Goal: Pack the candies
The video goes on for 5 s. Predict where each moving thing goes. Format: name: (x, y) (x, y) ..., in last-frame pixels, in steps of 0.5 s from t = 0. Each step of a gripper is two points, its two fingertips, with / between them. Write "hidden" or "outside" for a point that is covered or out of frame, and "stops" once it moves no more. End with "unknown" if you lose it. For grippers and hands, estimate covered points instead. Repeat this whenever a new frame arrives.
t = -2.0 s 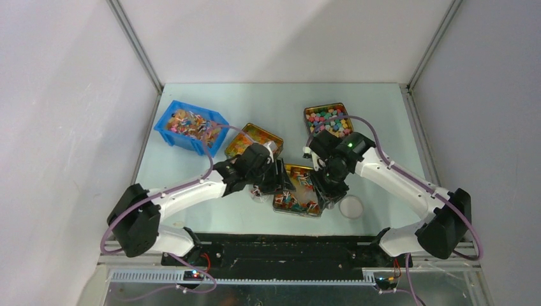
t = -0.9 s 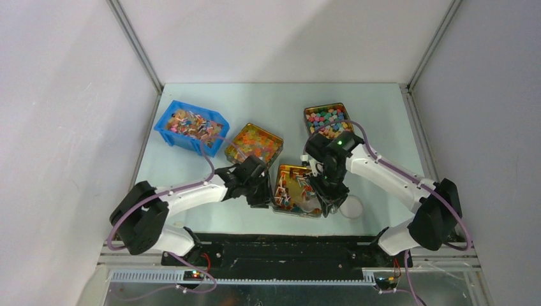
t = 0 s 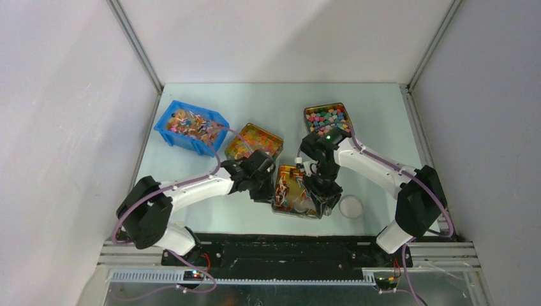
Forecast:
robot's right gripper: (321, 217)/(326, 215) (322, 218)/(327, 215) (319, 219)/(324, 217) (314, 221)/(319, 219) (308, 214)/(313, 212) (312, 217)/(317, 215) (323, 221)/(329, 219) (327, 221)/(333, 218) (319, 208)/(325, 204) (327, 217)/(332, 213) (324, 224)/(329, 221)

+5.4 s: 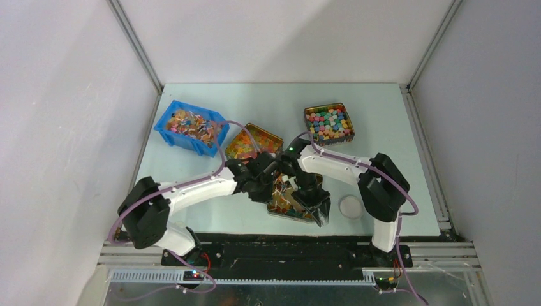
clear plastic scoop: (301, 203) (300, 202) (300, 200) (300, 198) (300, 197) (300, 198) (301, 199) (303, 201) (291, 198) (275, 195) (270, 194)
robot's left gripper: (267, 201)/(271, 202) (261, 205)/(270, 204) (267, 206)/(271, 205) (267, 206)/(271, 205) (262, 200)/(272, 198) (254, 187)/(265, 183) (248, 185)/(260, 179) (248, 186)/(260, 179) (240, 192)/(252, 186) (237, 191)/(250, 186) (246, 191)/(255, 186)
robot's right gripper: (321, 224)/(326, 220) (317, 224)/(322, 221) (314, 222)/(319, 219) (312, 217)/(317, 214) (312, 216)/(317, 213) (314, 218)/(318, 215) (317, 222)/(322, 218) (322, 225)/(328, 221) (313, 222)/(318, 218) (295, 221)/(299, 217) (291, 220)/(295, 216)

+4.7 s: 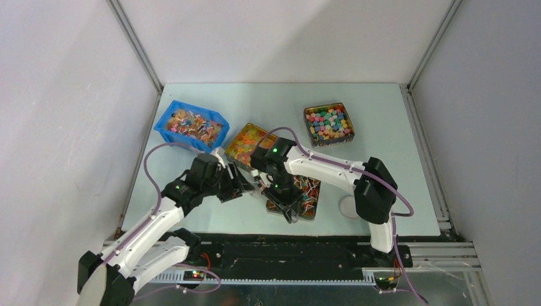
clear plastic scoop: (270, 194) (270, 194) (269, 193) (269, 190) (269, 189) (269, 189) (270, 190) (270, 188) (270, 185) (284, 164) (285, 155)
robot's left gripper: (242, 193)/(253, 187) (247, 192)/(255, 187) (251, 194)/(257, 191) (253, 192)/(257, 190) (254, 191)/(258, 189) (254, 192)/(258, 190) (254, 193)/(258, 191) (251, 194)/(259, 190) (246, 189)/(257, 182) (255, 174)/(264, 167) (268, 161)/(275, 154)
robot's right gripper: (291, 220)/(296, 217) (290, 220)/(295, 216) (290, 219)/(295, 215) (290, 215)/(295, 211) (289, 210)/(294, 206) (288, 205)/(293, 202) (286, 201)/(291, 197) (286, 199)/(291, 195) (286, 195)/(291, 191) (304, 187)/(309, 183) (305, 174)/(311, 171)

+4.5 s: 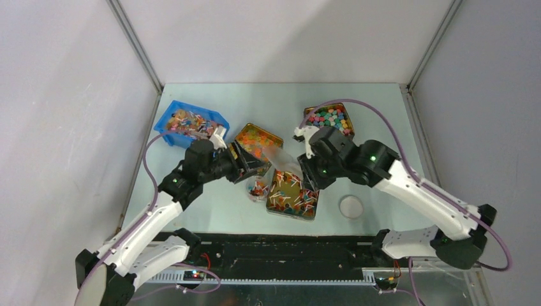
gold tin of lollipops: (293, 193) (293, 193) (293, 193) (293, 193) (293, 193) (294, 193) (298, 192) (303, 192) stops
clear plastic scoop: (285, 162) (285, 154) (286, 150) (288, 154) (301, 171) (310, 185) (315, 187) (319, 187) (322, 190) (326, 199) (328, 203)
robot's left gripper: (257, 171)/(266, 163) (269, 161)/(275, 155) (272, 158)/(278, 152) (276, 163)/(282, 158) (264, 185)/(273, 181) (260, 206)/(269, 204) (273, 204)/(279, 203) (281, 207)/(292, 207) (271, 178)/(283, 178) (279, 178)/(286, 177) (282, 182)/(282, 182)
robot's right gripper: (305, 185)/(310, 181) (305, 175)/(311, 171) (306, 176)/(311, 173) (308, 176)/(314, 172) (317, 188)/(323, 185) (325, 201)/(331, 199) (329, 201)/(335, 199) (332, 200)/(338, 199) (335, 203)/(341, 202) (336, 207)/(342, 207) (338, 210)/(344, 209)

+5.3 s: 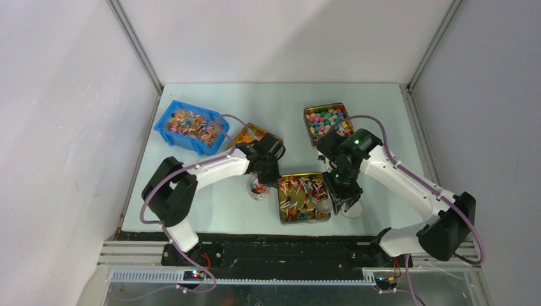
clear plastic scoop: (329, 205) (323, 204) (318, 197) (312, 197) (309, 198) (306, 197) (302, 194) (302, 194) (302, 193) (302, 192) (307, 193)
robot's left gripper: (279, 185)/(279, 185) (278, 186)/(278, 186) (277, 186)/(277, 186) (276, 183)/(276, 183) (280, 178)/(281, 178) (281, 177)/(286, 177) (280, 177)/(286, 176) (277, 175)/(285, 173) (270, 165)/(280, 162) (256, 159)/(267, 155) (248, 163)/(259, 158)
robot's right gripper: (337, 212)/(343, 210) (333, 215)/(340, 213) (330, 207)/(335, 204) (325, 209)/(331, 205) (326, 218)/(331, 215) (322, 214)/(327, 210) (316, 209)/(321, 206) (314, 208)/(319, 205) (317, 212)/(322, 209) (318, 215)/(323, 212) (323, 217)/(328, 213)

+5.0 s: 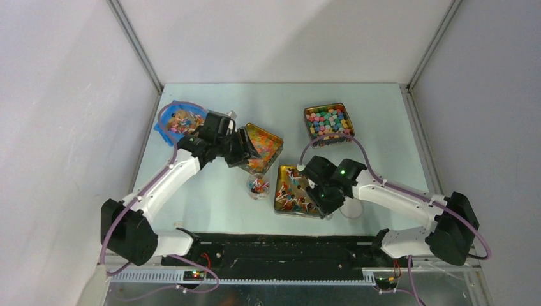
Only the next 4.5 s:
clear plastic scoop: (307, 194) (305, 193) (295, 194) (284, 194) (276, 194) (274, 194) (273, 193) (271, 192) stops
robot's left gripper: (249, 162)/(260, 157) (241, 175)/(252, 171) (233, 181)/(245, 177) (231, 187)/(243, 183) (230, 188)/(242, 184) (232, 187)/(244, 183) (245, 191)/(257, 186) (246, 192)/(258, 188) (249, 195)/(261, 190) (256, 199)/(265, 195)
robot's right gripper: (322, 216)/(327, 212) (324, 218)/(329, 214) (317, 217)/(322, 213) (307, 218)/(311, 214) (300, 218)/(305, 213) (299, 218)/(304, 214) (299, 219)/(304, 214) (297, 218)/(302, 213) stops

